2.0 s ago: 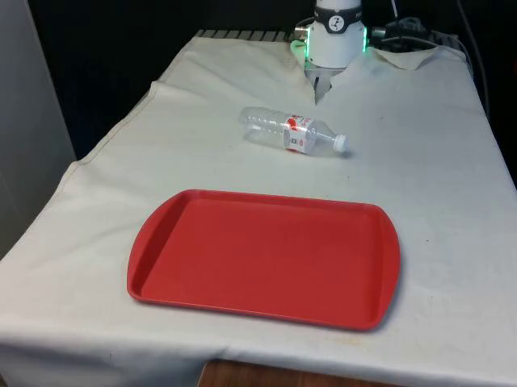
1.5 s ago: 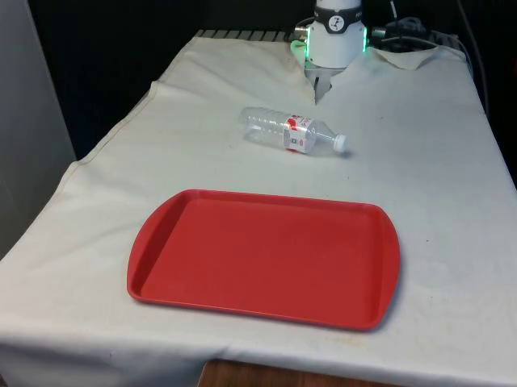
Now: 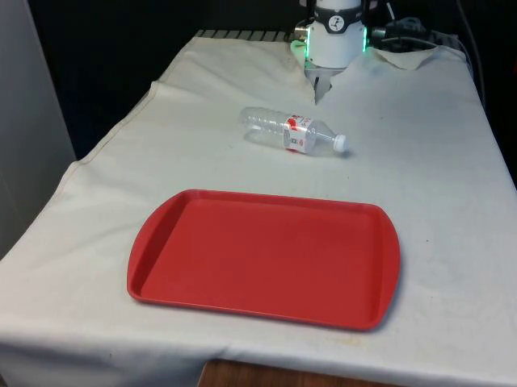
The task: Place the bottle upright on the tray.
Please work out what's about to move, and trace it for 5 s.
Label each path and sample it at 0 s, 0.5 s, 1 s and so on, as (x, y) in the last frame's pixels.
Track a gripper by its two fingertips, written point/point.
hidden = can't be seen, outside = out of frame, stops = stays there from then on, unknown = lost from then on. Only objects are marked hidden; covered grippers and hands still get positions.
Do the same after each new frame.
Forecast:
black two-finger gripper: (308, 16)/(364, 22) (302, 25)/(355, 31) (296, 36)/(347, 44) (292, 49)/(341, 56) (289, 61)/(337, 67) (286, 73)/(332, 77) (285, 83)/(329, 86) (284, 92)/(325, 92) (282, 102)/(322, 98) (284, 111)/(323, 103) (294, 118)/(330, 106)

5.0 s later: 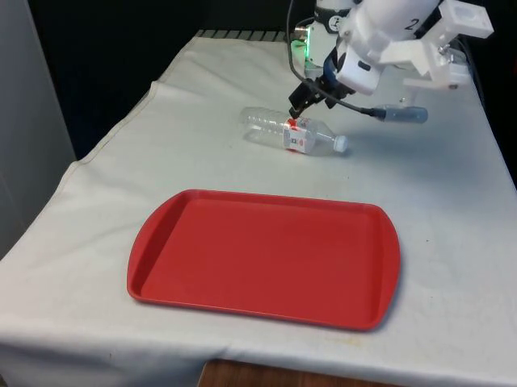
black two-finger gripper: (294, 118)/(330, 106) (294, 123)/(326, 108) (292, 127)/(318, 110) (288, 128)/(312, 112) (285, 130)/(306, 114) (282, 133)/(301, 116) (284, 137)/(302, 119) (285, 140)/(303, 121) (288, 144)/(305, 124) (288, 145)/(305, 125) (291, 140)/(301, 129)

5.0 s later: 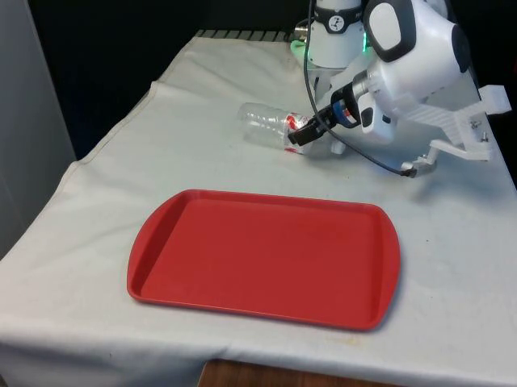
clear plastic bottle: (289, 130) (289, 127) (287, 117) (282, 112) (275, 113) (269, 115) (267, 111) (270, 118) (272, 122) (275, 122) (279, 129)
black two-finger gripper: (291, 140)/(301, 129) (293, 135)/(299, 129) (291, 126)/(297, 120) (286, 120)/(292, 114) (279, 120)/(285, 114) (273, 122)/(281, 116) (272, 119)/(280, 113) (275, 125)/(284, 119) (277, 128)/(286, 122) (278, 128)/(288, 122) (280, 133)/(291, 128)

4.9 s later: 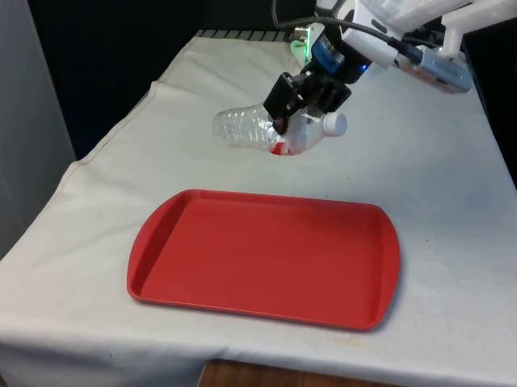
clear plastic bottle: (278, 127) (282, 133) (281, 135) (282, 138) (284, 145) (285, 152) (286, 159) (288, 169) (288, 179) (285, 185) (277, 192)
black two-finger gripper: (279, 132)/(290, 127) (283, 137)/(293, 131) (281, 138)/(293, 132) (281, 140)/(293, 136) (282, 146)/(295, 142) (281, 152)/(296, 149) (281, 159)/(296, 157) (281, 168)/(298, 167) (279, 177)/(297, 178) (276, 183)/(294, 184) (269, 189)/(288, 192)

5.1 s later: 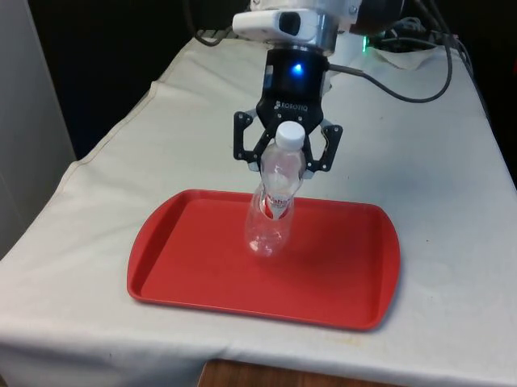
clear plastic bottle: (275, 193) (263, 198) (256, 204) (257, 208) (258, 210) (257, 210) (251, 210) (245, 210) (240, 210) (243, 211) (245, 213)
black two-finger gripper: (267, 191)/(286, 193) (254, 195)/(273, 198) (246, 202)/(267, 206) (248, 205)/(268, 208) (250, 206)/(270, 209) (248, 205)/(268, 209) (241, 204)/(261, 208) (235, 203)/(254, 208) (230, 203)/(250, 208) (231, 205)/(255, 211) (232, 207)/(260, 213)

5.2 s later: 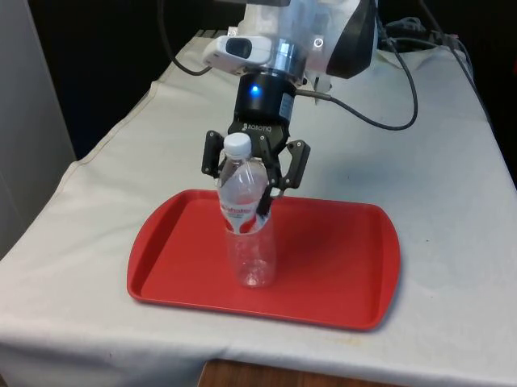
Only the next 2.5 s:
black two-finger gripper: (233, 207)/(262, 214) (221, 202)/(272, 211) (212, 194)/(278, 205) (207, 178)/(275, 188) (200, 154)/(270, 161) (195, 138)/(267, 143)

